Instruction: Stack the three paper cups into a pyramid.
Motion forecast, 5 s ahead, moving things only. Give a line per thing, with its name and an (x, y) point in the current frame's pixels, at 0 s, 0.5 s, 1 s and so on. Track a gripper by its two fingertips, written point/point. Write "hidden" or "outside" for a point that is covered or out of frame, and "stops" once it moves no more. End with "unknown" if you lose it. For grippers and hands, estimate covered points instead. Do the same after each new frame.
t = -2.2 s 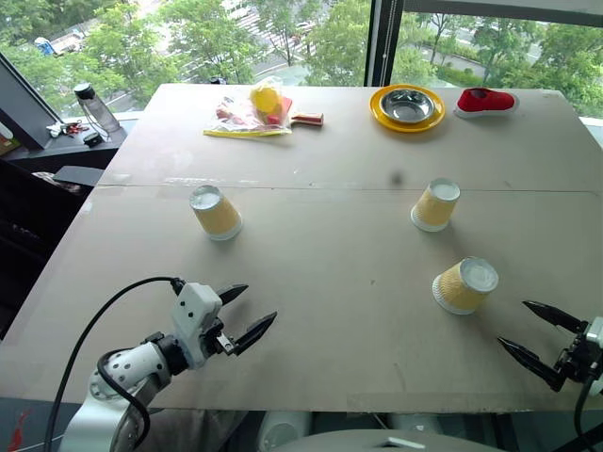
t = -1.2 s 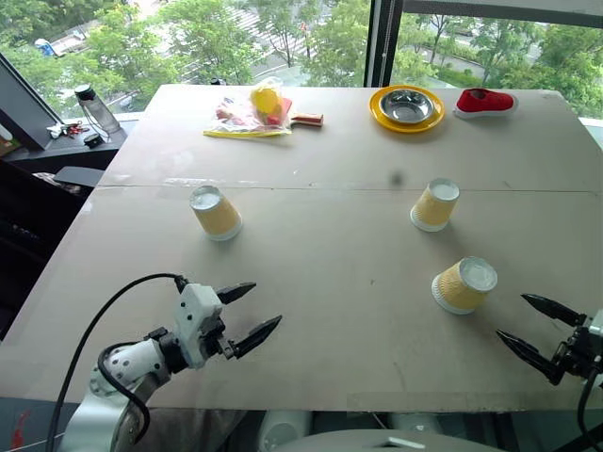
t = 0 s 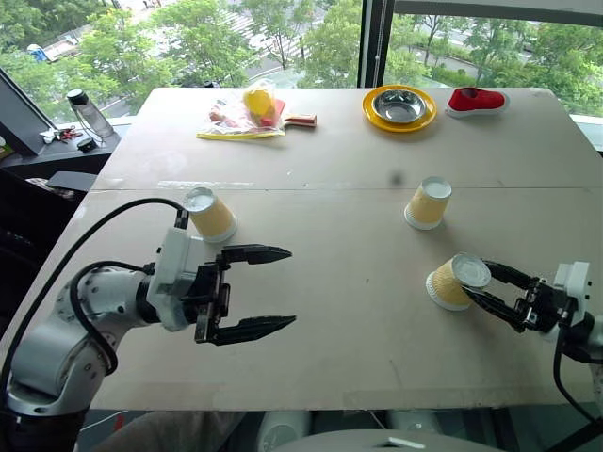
yellow paper cup: (457, 282) (410, 256) (351, 223) (335, 216) (332, 215) stops
yellow paper cup: (428, 203) (427, 203) (426, 202) (421, 200) (418, 199) stops
yellow paper cup: (210, 215) (208, 214) (206, 214) (199, 216) (195, 217) stops
left gripper: (292, 254)/(297, 317) (271, 242)/(285, 294) (244, 229)/(270, 267) (242, 228)/(270, 263) (263, 218)/(291, 255) (291, 202)/(317, 243) (300, 201)/(324, 244) (308, 203)/(330, 249) (308, 202)/(331, 249) stops
right gripper: (481, 260)/(461, 286) (427, 234)/(409, 259) (361, 202)/(345, 224) (355, 194)/(336, 220) (394, 182)/(365, 210) (437, 170)/(401, 192) (434, 174)/(398, 191) stops

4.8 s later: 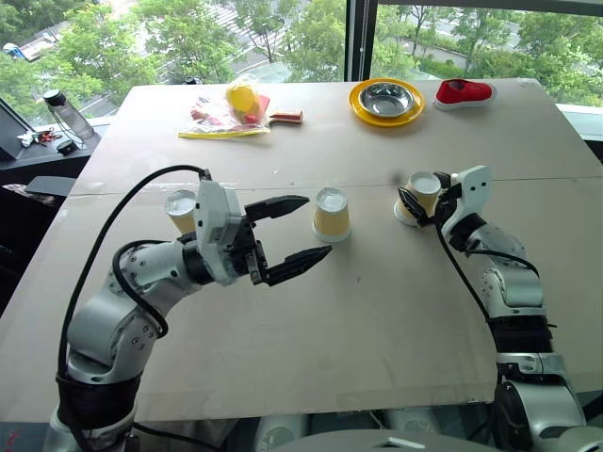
yellow paper cup: (416, 199) (416, 199) (416, 199) (416, 199) (414, 199) (383, 214) (367, 218) (368, 218) stops
left gripper: (310, 200)/(333, 247) (315, 202)/(338, 250) (315, 201)/(338, 248) (316, 200)/(338, 248) (316, 200)/(338, 248) (285, 227)/(310, 266) (265, 235)/(292, 273) (232, 231)/(269, 257) (153, 206)/(206, 210) (154, 199)/(205, 199) (174, 192)/(219, 194)
right gripper: (432, 172)/(398, 187) (433, 170)/(398, 186) (433, 175)/(404, 187) (432, 175)/(403, 187) (429, 174)/(400, 187) (396, 187)/(368, 206) (377, 192)/(351, 211) (390, 195)/(364, 224) (419, 195)/(404, 241) (426, 205)/(417, 260) (438, 211)/(427, 265)

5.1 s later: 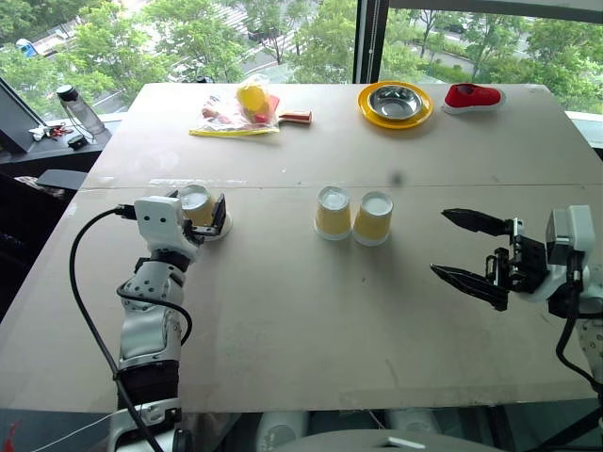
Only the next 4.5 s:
yellow paper cup: (204, 214) (211, 201) (292, 164) (349, 153) (358, 169) (362, 180) (361, 179) (360, 179) (357, 179) (363, 178)
left gripper: (178, 190)/(222, 193) (185, 180)/(225, 184) (278, 135)/(308, 154) (344, 119)/(368, 148) (355, 135)/(376, 165) (362, 146)/(379, 178) (362, 141)/(379, 181) (360, 115)/(379, 157) (318, 111)/(342, 152) (247, 236)/(272, 261)
right gripper: (441, 213)/(430, 266) (442, 212)/(430, 264) (460, 215)/(442, 264) (482, 220)/(458, 267) (499, 225)/(470, 273) (508, 227)/(475, 274) (504, 229)/(473, 276) (501, 232)/(472, 280) (490, 243)/(465, 286) (481, 264)/(459, 297)

